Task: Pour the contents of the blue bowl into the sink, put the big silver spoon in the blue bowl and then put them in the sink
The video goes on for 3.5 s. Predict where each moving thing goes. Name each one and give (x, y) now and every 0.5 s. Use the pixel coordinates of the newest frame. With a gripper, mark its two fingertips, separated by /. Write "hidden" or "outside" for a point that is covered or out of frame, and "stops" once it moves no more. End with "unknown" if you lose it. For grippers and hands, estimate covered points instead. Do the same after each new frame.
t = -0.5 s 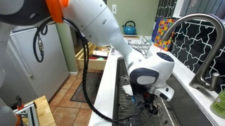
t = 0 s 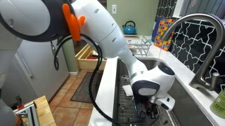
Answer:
gripper: (145, 115)/(145, 115) (147, 116)/(147, 115) (149, 117)/(148, 111) (156, 116)/(152, 102) (155, 112)/(151, 98) (149, 105)/(147, 92) (149, 93)/(145, 82) (152, 87)/(145, 76)

